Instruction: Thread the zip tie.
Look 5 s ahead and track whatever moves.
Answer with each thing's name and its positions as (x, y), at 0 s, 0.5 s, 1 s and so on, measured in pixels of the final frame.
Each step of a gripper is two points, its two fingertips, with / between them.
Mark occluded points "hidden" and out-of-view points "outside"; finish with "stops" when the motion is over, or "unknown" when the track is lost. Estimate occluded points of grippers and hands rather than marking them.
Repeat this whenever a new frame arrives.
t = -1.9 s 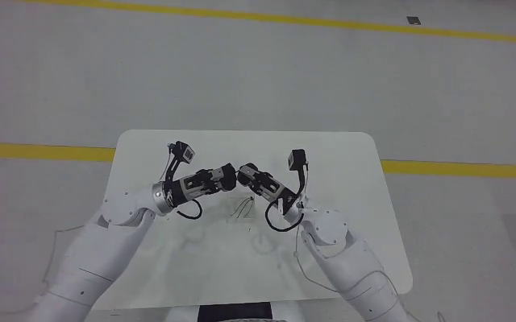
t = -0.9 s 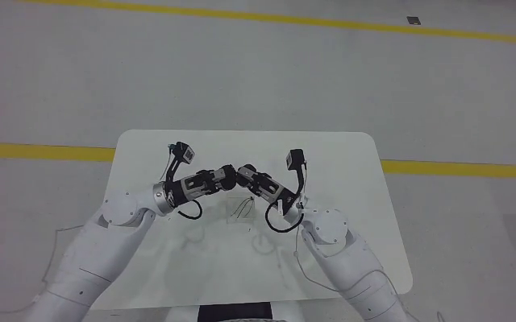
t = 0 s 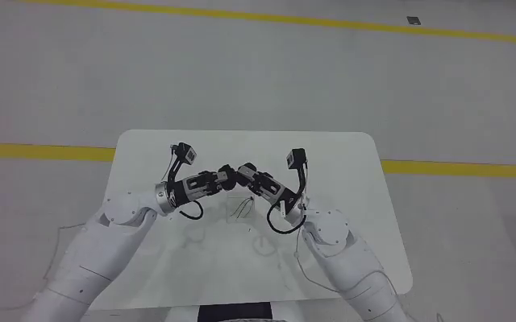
black zip tie: (234, 171) (228, 176) (221, 187) (213, 193) (211, 209) stops
robot's left gripper: (236, 173)/(235, 173) (234, 176)/(234, 175) (231, 187)/(231, 186) (213, 195)/(213, 195) (218, 212)/(218, 212) stops
robot's right gripper: (238, 168)/(238, 168) (244, 161)/(242, 171) (254, 163)/(243, 182) (258, 171)/(243, 194) (241, 191)/(232, 215) (241, 191)/(232, 213) (229, 201)/(225, 211) (221, 207)/(219, 211) (221, 208)/(220, 212) stops

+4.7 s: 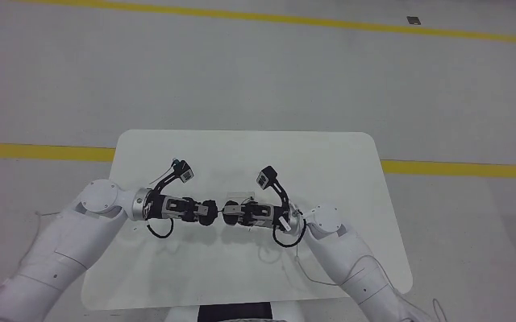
black zip tie: (211, 211) (214, 208) (217, 200) (214, 201) (214, 202) (214, 205) stops
robot's left gripper: (217, 213)/(217, 213) (218, 214)/(217, 212) (214, 215)/(211, 202) (216, 214)/(213, 200) (217, 211)/(215, 199) (221, 207)/(221, 204) stops
robot's right gripper: (222, 211)/(222, 211) (225, 207)/(225, 207) (229, 199)/(228, 200) (226, 199)/(226, 200) (225, 201)/(225, 202) (225, 206)/(225, 206) (223, 208)/(223, 208) (222, 209)/(222, 209) (222, 209)/(222, 209) (240, 189)/(234, 207) (247, 184)/(239, 205)

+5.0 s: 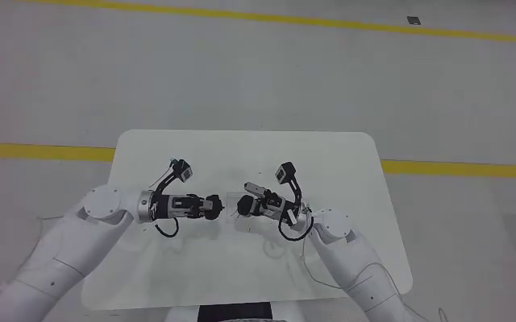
black zip tie: (211, 206) (181, 184) stops
robot's left gripper: (221, 206)/(221, 206) (192, 183)/(192, 183) stops
robot's right gripper: (247, 184)/(239, 205) (247, 184)/(239, 205) (247, 184)/(239, 205) (247, 184)/(239, 205) (226, 185)/(248, 204) (224, 196)/(252, 207) (220, 196)/(253, 201) (221, 199)/(259, 197) (214, 209)/(257, 203) (213, 210)/(256, 204) (215, 205)/(254, 200)

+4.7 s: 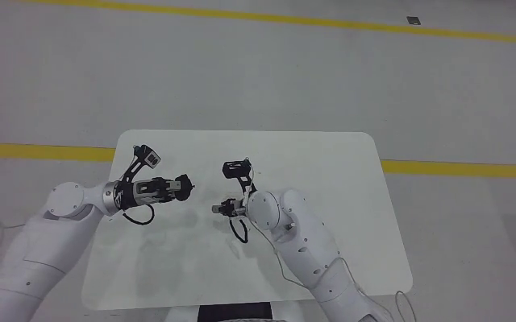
robot's right gripper: (211, 209)/(253, 202) (222, 205)/(250, 202) (229, 205)/(247, 204) (234, 206)/(252, 205) (238, 202)/(259, 200) (234, 208)/(254, 207) (238, 207)/(254, 206) (241, 206)/(251, 206) stops

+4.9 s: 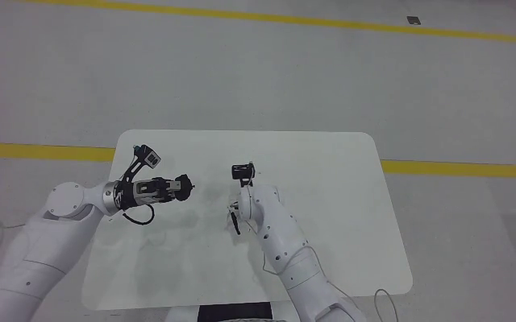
black zip tie: hidden hidden hidden hidden (234, 204) (234, 196) (237, 178) (240, 174) (236, 176) (231, 179) (224, 181)
robot's right gripper: (242, 205)/(252, 204) (241, 206)/(251, 205) (246, 206)/(248, 206) (246, 204)/(247, 204) (240, 197)/(241, 197) (234, 191)/(235, 191) (240, 170)/(241, 170) (239, 172)/(240, 172) (240, 170)/(240, 170) (231, 178)/(231, 178) (221, 182)/(222, 181)

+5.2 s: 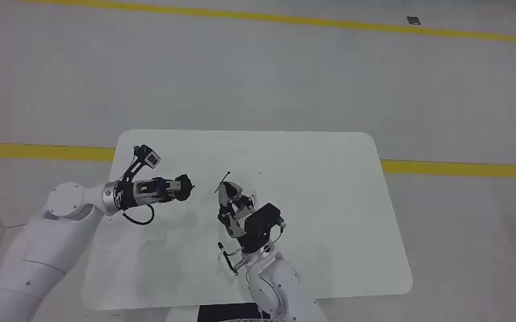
black zip tie: (222, 182) (206, 180) (206, 180) (203, 179) (200, 178) stops
robot's right gripper: (221, 181)/(222, 181) (207, 179)/(207, 179) (207, 179)/(208, 179) (203, 176)/(204, 176) (199, 176)/(200, 176) (198, 176)/(198, 176) (197, 177)/(198, 176) (196, 177)/(197, 177) (196, 177)/(197, 177) (197, 178)/(198, 178) (201, 178)/(202, 177)

